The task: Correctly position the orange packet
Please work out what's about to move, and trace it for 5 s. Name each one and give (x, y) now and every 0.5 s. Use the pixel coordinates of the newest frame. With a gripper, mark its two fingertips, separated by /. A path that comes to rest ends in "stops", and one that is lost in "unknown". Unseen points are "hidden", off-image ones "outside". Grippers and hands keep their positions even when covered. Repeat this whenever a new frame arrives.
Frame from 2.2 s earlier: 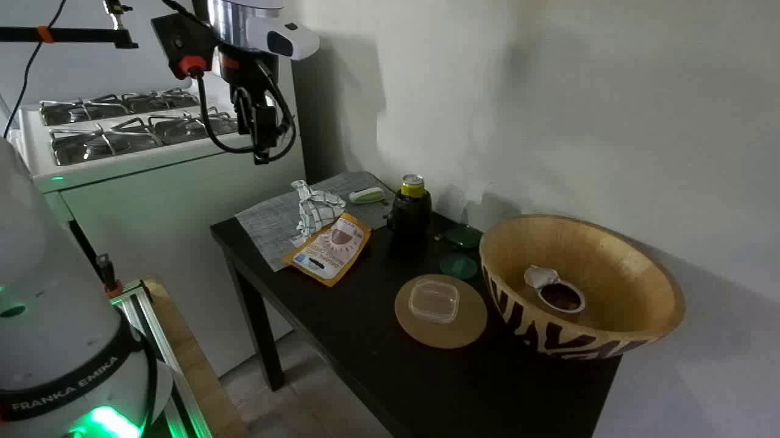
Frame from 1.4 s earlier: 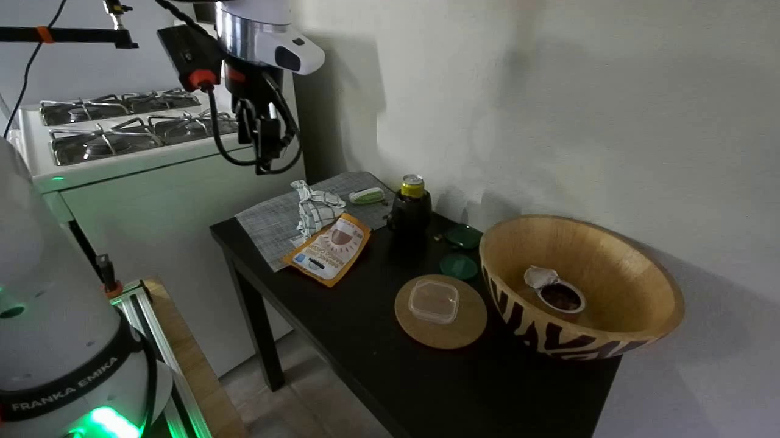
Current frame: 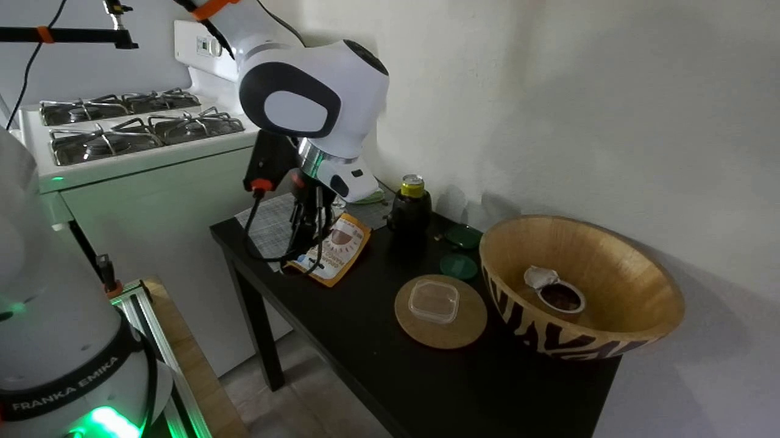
gripper: (292, 257)/(295, 224) (291, 253)/(295, 221) (291, 265)/(295, 235) (300, 278)/(304, 247) (307, 274)/(310, 253) (308, 270)/(310, 254) (302, 278)/(311, 249) (298, 279)/(313, 253) (312, 276)/(325, 249) (320, 271)/(328, 251) (325, 260)/(326, 257)

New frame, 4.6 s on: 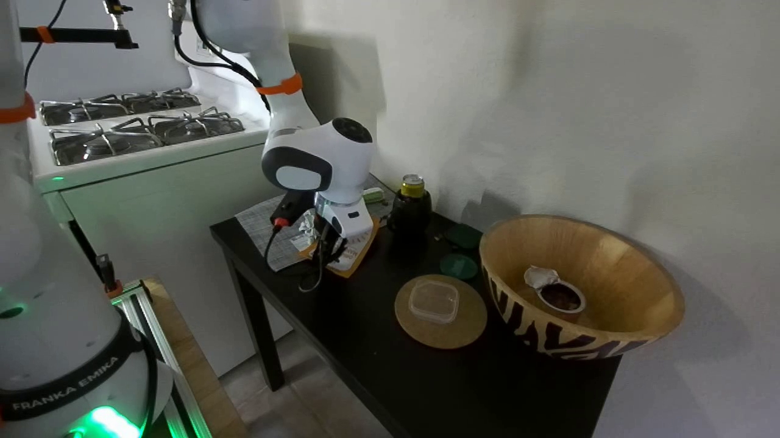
orange packet: (340, 243) (339, 240) (347, 237) (360, 234) (351, 238) (345, 236) (345, 215) (344, 181) (349, 171) (355, 161) (358, 155)
gripper: (320, 270)/(327, 253) (325, 258)/(325, 257) (318, 255)/(318, 254) (364, 238)/(364, 237) (364, 231)/(364, 230) (333, 226)/(333, 225) (337, 194)/(337, 193) (338, 155)/(337, 155) (343, 157)/(342, 156) (339, 129)/(339, 129) (356, 132)/(356, 132)

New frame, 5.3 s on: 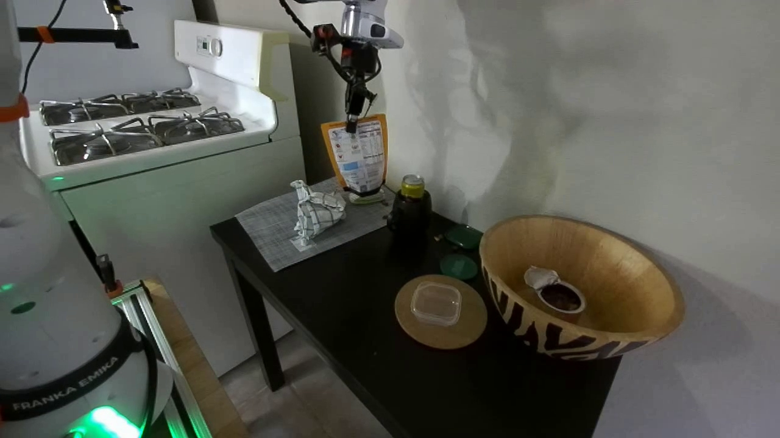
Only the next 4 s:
orange packet: (357, 156) (363, 163) (363, 169) (359, 174) (358, 178) (357, 181) (359, 184) stops
gripper: (353, 132)/(353, 132) (361, 140)/(361, 140) (360, 150)/(360, 150) (357, 152)/(357, 152) (357, 154)/(357, 154) (352, 162)/(352, 162) (356, 164)/(353, 164) (359, 152)/(352, 152) (354, 137)/(346, 136)

